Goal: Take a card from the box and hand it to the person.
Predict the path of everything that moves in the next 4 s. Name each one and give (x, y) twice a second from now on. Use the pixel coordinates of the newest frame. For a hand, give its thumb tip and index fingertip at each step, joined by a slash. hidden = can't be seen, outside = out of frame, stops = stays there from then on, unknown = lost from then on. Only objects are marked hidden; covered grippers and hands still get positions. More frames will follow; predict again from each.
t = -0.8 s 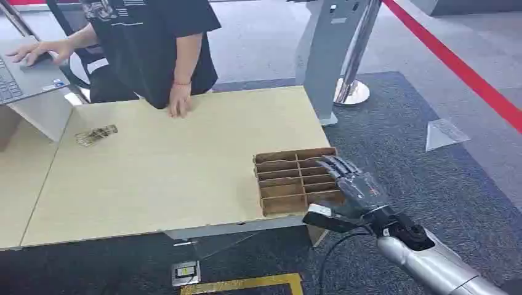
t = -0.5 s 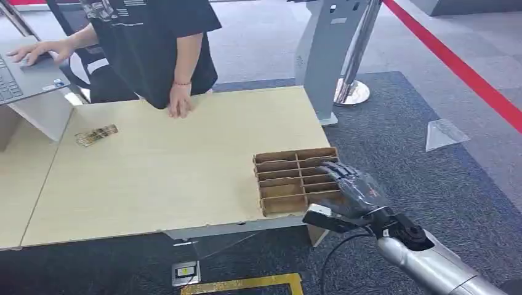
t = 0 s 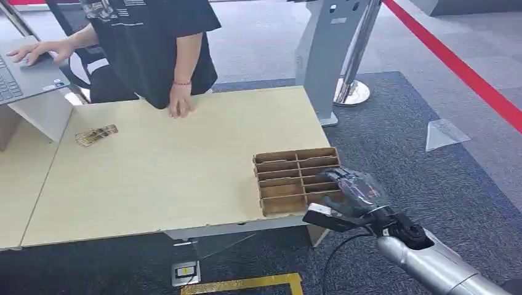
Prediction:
thin card: (324, 193) (324, 193) (324, 188) (327, 172) (329, 152) (314, 127) (293, 110) (281, 112) (282, 116)
five-fingered robot hand: (325, 198)/(317, 175) (326, 194)/(321, 182) (328, 189)/(325, 183) (333, 175)/(329, 169) (335, 154)/(331, 148) (319, 129)/(316, 123) (297, 113)/(295, 106) (286, 115)/(284, 109) (289, 120)/(286, 113)
human hand with red bracelet on the right: (191, 110)/(184, 117) (191, 110)/(184, 117) (190, 110)/(184, 117) (191, 110)/(184, 117) (191, 110)/(184, 116) (192, 112)/(186, 116) (230, 110)/(224, 114) (285, 107)/(277, 112) (285, 112)/(279, 117)

